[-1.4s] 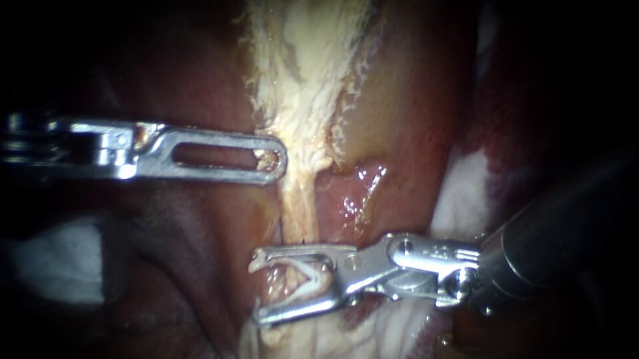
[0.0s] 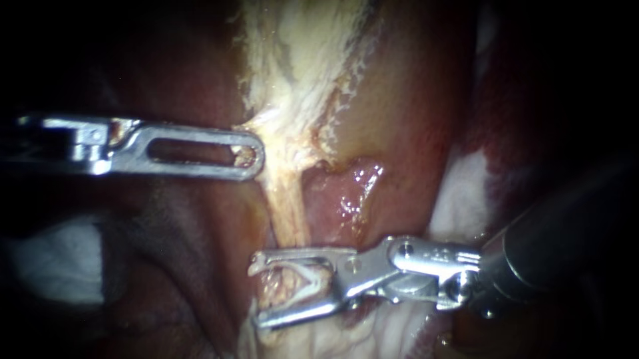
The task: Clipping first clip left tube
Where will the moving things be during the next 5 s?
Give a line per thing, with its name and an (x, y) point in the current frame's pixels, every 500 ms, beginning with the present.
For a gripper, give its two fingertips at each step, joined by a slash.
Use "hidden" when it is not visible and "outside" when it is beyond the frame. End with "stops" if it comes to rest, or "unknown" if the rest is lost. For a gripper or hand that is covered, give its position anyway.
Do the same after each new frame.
white surgical clip: (293, 284) (311, 286) (329, 287) (318, 277) (310, 264) (328, 265) (323, 273) (305, 277) (301, 271) (298, 270) (298, 280)
pale gallbladder with tubes: (298, 105) (290, 105) (283, 105) (283, 105) (282, 106) (281, 106) (281, 106) (281, 106) (281, 109) stops
left gripper: (265, 158)/(261, 153) (253, 160)/(249, 155) (241, 163)/(237, 158) (240, 164)/(236, 159) (240, 168)/(236, 163) (237, 165)/(233, 160) (236, 163)/(232, 158) (237, 165)/(233, 160) (239, 170)/(235, 165) (240, 175)/(236, 170) (240, 175)/(236, 170)
right gripper: (252, 259)/(256, 323) (270, 260)/(274, 327) (288, 260)/(293, 331) (280, 249)/(282, 317) (275, 237)/(273, 301) (292, 236)/(291, 304) (284, 243)/(285, 315) (269, 248)/(268, 317) (266, 243)/(265, 310) (264, 240)/(262, 306) (267, 250)/(258, 319)

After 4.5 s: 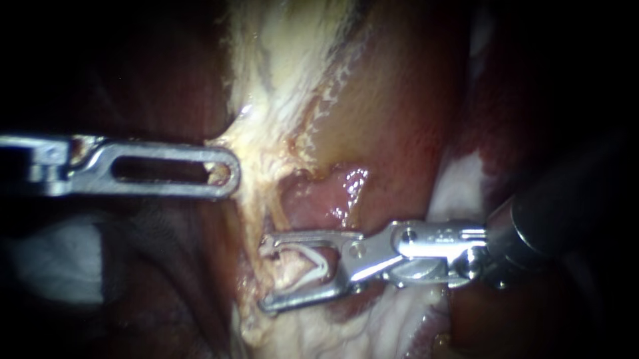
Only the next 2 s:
white surgical clip: (298, 270) (298, 280) (283, 295) (259, 297) (254, 291)
right gripper: (264, 240)/(262, 306) (267, 250)/(258, 319) (252, 265)/(247, 338) (226, 271)/(226, 339) (221, 278)/(222, 309)

